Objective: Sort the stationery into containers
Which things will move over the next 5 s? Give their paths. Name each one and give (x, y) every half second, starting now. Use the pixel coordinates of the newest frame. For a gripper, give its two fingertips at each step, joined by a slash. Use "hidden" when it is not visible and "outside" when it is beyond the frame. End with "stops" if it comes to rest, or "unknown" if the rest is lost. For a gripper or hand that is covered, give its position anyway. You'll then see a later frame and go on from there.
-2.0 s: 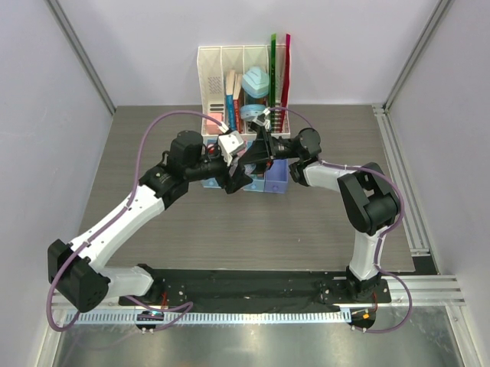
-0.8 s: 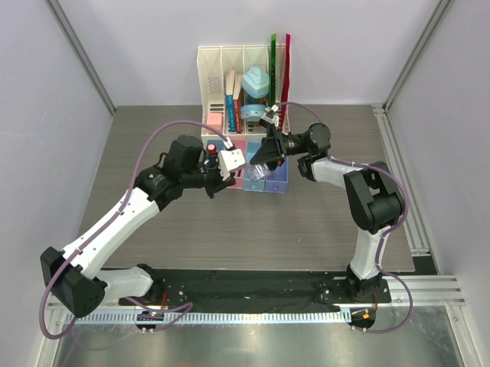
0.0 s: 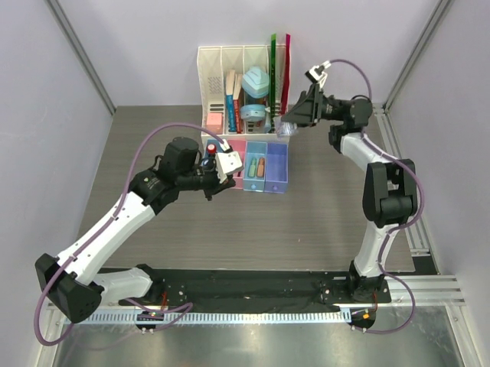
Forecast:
clear jar of paper clips: (286, 128) (318, 94) hidden (330, 157) hidden hidden hidden hidden (321, 158) stops
robot's left gripper: (236, 184)/(236, 184) (227, 177)/(227, 178) (217, 180)/(217, 181) (214, 180)/(214, 180) stops
robot's right gripper: (281, 120)/(276, 122) (309, 86)/(318, 83) (321, 151)/(336, 146) (324, 154)/(338, 151) (323, 146)/(338, 143) (311, 149)/(326, 146) (314, 148)/(330, 146) (312, 151)/(331, 148) (309, 149)/(330, 144) (309, 142)/(329, 134) (311, 164)/(329, 156)

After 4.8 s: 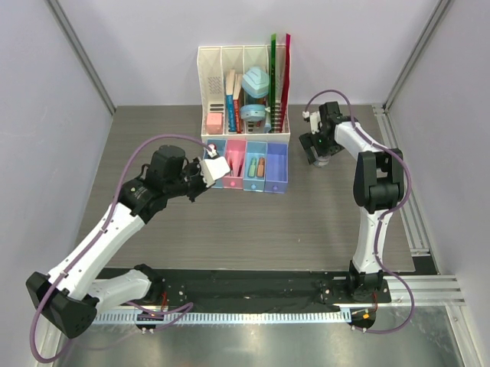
clear jar of paper clips: (321, 158) (321, 158) (321, 157) (321, 151) hidden (278, 158) stops
robot's left gripper: (212, 181)/(212, 181) (212, 182)/(212, 183) (212, 182)/(212, 183) (201, 172)/(215, 197) (186, 166)/(204, 188) (182, 170)/(200, 191) (182, 170)/(200, 191) (181, 169)/(200, 190) (173, 163)/(193, 181) (178, 144)/(198, 159) (186, 151)/(205, 166)
robot's right gripper: (310, 163)/(329, 155) (312, 164)/(331, 156) (316, 161)/(330, 155) (314, 149)/(328, 141) (285, 157)/(297, 146) (273, 162)/(285, 152) (272, 162)/(283, 151) (270, 161)/(285, 147) (283, 152)/(300, 137) (285, 162)/(300, 150) (284, 170)/(298, 160)

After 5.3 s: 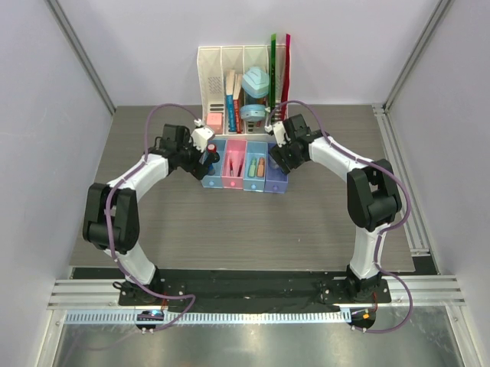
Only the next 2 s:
clear jar of paper clips: (276, 160) hidden (280, 175) stops
multicoloured four-bin stationery tray: (245, 166) (247, 171) (248, 181) (249, 184) (250, 185)
robot's left gripper: (191, 157)/(208, 172) (197, 165)/(214, 181) (196, 176)/(212, 192) (196, 177)/(212, 194) (184, 151)/(205, 172)
robot's right gripper: (284, 171)/(297, 161) (286, 179)/(297, 170) (287, 190)/(298, 181) (286, 198)/(296, 188) (285, 172)/(305, 154)

